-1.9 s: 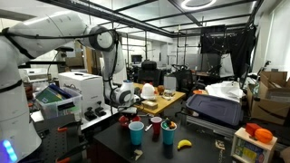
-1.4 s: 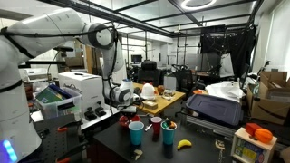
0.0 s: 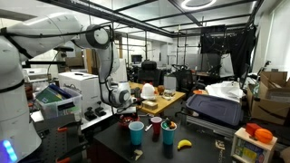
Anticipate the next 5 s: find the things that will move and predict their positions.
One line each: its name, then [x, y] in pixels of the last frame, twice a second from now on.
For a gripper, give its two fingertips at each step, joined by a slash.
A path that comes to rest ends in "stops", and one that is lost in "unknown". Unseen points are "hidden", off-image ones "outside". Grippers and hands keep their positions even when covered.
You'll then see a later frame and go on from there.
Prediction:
gripper: [134, 122]/[124, 123] [132, 124]/[123, 124] [127, 124]/[124, 124] [126, 124]/[126, 124] [128, 123]/[128, 123] [131, 119]/[129, 119] [132, 117]/[124, 117] [132, 119]/[122, 117] [131, 120]/[121, 118] [130, 122]/[120, 120] [128, 123]/[123, 121]

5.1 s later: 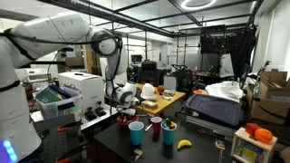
gripper: [127, 123]/[123, 122] [125, 122]/[125, 122] [125, 121]/[125, 121] [127, 117]/[127, 117] [129, 116]/[127, 116] [133, 115]/[126, 114] [136, 115]/[126, 113] [136, 117]/[126, 113] [133, 118]/[124, 115] [131, 124]/[122, 120] [131, 123]/[121, 119]

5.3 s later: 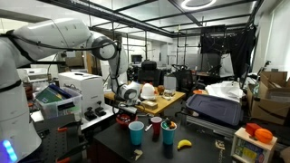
small wrapped candy: [127, 121] [126, 120] [126, 121] [127, 121] [128, 122] [129, 121] [130, 119] [131, 117] [131, 114] [132, 112] [129, 111]
gripper: [130, 123]/[121, 119] [129, 122]/[119, 118] [131, 123]/[121, 120] [134, 124]/[123, 122] [135, 124]/[126, 123] [132, 125]/[129, 125] [131, 124]/[130, 124] [133, 119]/[132, 119] [132, 115]/[131, 115] [132, 113]/[131, 113] [131, 110]/[130, 109]

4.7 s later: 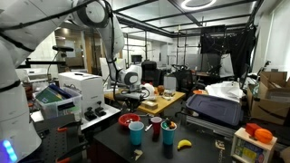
small wrapped candy: [132, 112] [128, 111] [123, 110] [120, 109] [126, 106] [140, 110] [147, 112] [143, 111] [138, 113] [134, 114] [135, 115]
gripper: [133, 112]/[132, 112] [130, 110]/[128, 109] [124, 110]/[123, 109] [120, 109]/[119, 109] [121, 107]/[120, 107] [146, 110]/[145, 109] [147, 111]/[146, 110] [144, 112]/[143, 112] [140, 112]/[139, 112] [135, 114]/[135, 113] [135, 115]/[134, 115]

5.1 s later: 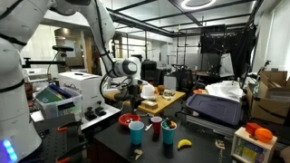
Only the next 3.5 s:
gripper: [135, 115]/[134, 115] [135, 115]/[134, 115] [136, 111]/[132, 110] [139, 107]/[132, 106] [145, 103]/[136, 101] [147, 97]/[138, 95] [145, 88]/[136, 87] [143, 84]/[135, 82]

